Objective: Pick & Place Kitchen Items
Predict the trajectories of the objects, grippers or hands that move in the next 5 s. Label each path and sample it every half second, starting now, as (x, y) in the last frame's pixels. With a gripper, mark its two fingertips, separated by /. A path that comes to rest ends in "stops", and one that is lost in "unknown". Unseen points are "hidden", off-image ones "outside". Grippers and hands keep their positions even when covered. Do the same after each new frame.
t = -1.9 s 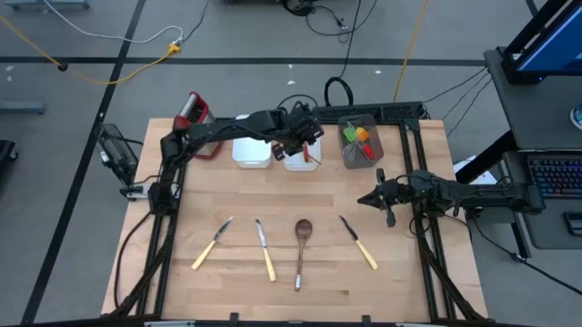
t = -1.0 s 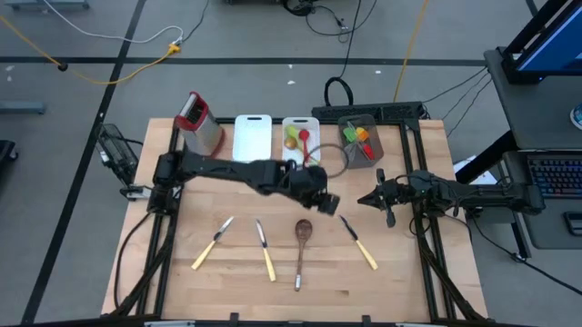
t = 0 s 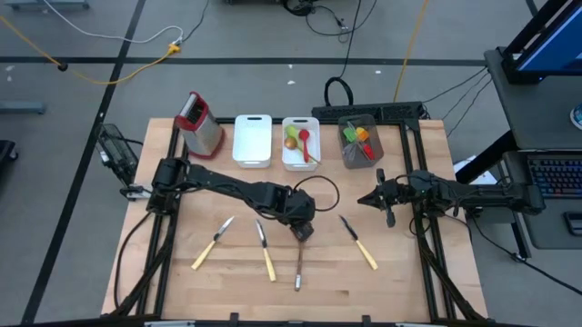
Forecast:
wooden spoon: (302, 250) (302, 250) (302, 250) (302, 250) (303, 247) (317, 256) (318, 257) (321, 256) (316, 253) (316, 241) (317, 226)
robot's left gripper: (297, 215)/(303, 222) (302, 212)/(308, 220) (298, 212)/(306, 223) (297, 218)/(304, 229) (299, 221)/(303, 227) (310, 229)/(310, 230) (311, 228)/(311, 229) (314, 228)/(314, 228) (314, 222)/(314, 222) (314, 213)/(314, 213) (316, 199)/(316, 199)

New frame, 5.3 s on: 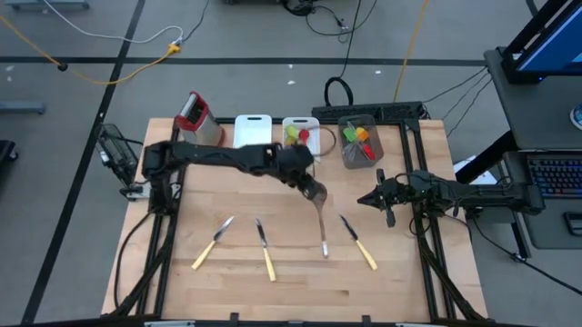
wooden spoon: (320, 213) (321, 172) (311, 148) (307, 148) (308, 144) stops
robot's left gripper: (314, 183)/(314, 183) (309, 145)/(309, 145) (298, 125)/(298, 125) (295, 127)/(295, 127) (300, 124)/(300, 124) (292, 126)/(292, 126) (294, 127)/(294, 127) (292, 123)/(293, 123) (289, 121)/(295, 121) (293, 110)/(301, 110) (295, 131)/(302, 134)

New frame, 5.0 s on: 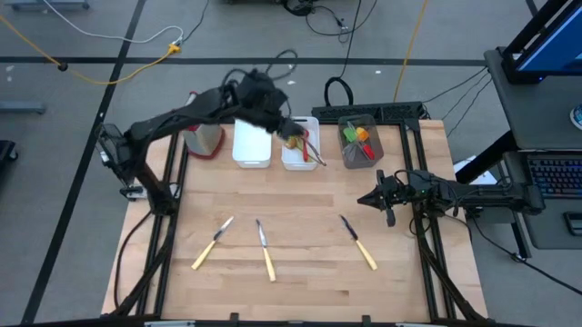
robot's left gripper: (295, 131)/(302, 134) (279, 194)/(288, 199) (242, 221)/(255, 225) (215, 221)/(226, 228) (203, 230)/(213, 237) (198, 240)/(208, 246) (203, 245)/(213, 251) (204, 245)/(213, 251) (207, 243)/(209, 244) stops

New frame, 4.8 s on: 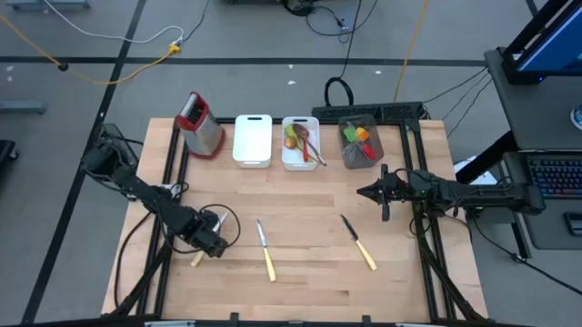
yellow-handled knife: (208, 241) (213, 239) (223, 240) (233, 232) (253, 206) (265, 171) (264, 149) (259, 138) (246, 142) (248, 141) (253, 143)
robot's left gripper: (209, 242)/(211, 243) (213, 241)/(214, 242) (218, 241)/(219, 242) (230, 240)/(231, 241) (253, 216)/(254, 216) (270, 173)/(270, 173) (266, 150)/(267, 150) (259, 144)/(260, 144) (242, 151)/(243, 151) (245, 151)/(247, 151) (252, 155)/(253, 155)

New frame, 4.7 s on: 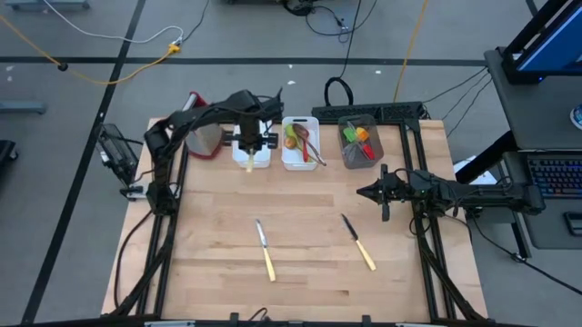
robot's left gripper: (249, 153)/(251, 154) (250, 154)/(253, 154) (257, 149)/(261, 148) (253, 146)/(257, 146) (249, 144)/(259, 143) (260, 133)/(270, 131) (281, 163)/(291, 162) (282, 208)/(293, 208) (275, 249)/(287, 247) (270, 269)/(282, 267) (266, 273)/(278, 271)

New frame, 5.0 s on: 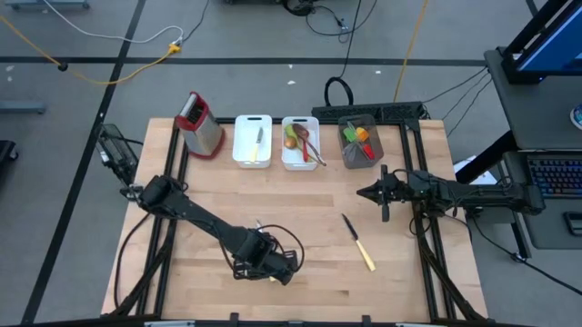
yellow-handled knife: (266, 252) (266, 252) (265, 252) (265, 252) (265, 250) (268, 244) (272, 231) (275, 209) (271, 174) (265, 152) (256, 147)
robot's left gripper: (267, 273)/(278, 271) (262, 265)/(273, 263) (259, 256)/(270, 254) (261, 261)/(268, 260) (265, 257)/(267, 257) (265, 247)/(267, 247) (271, 240)/(273, 240) (278, 221)/(279, 221) (274, 183)/(275, 182) (265, 161)/(267, 161) (257, 158)/(259, 157)

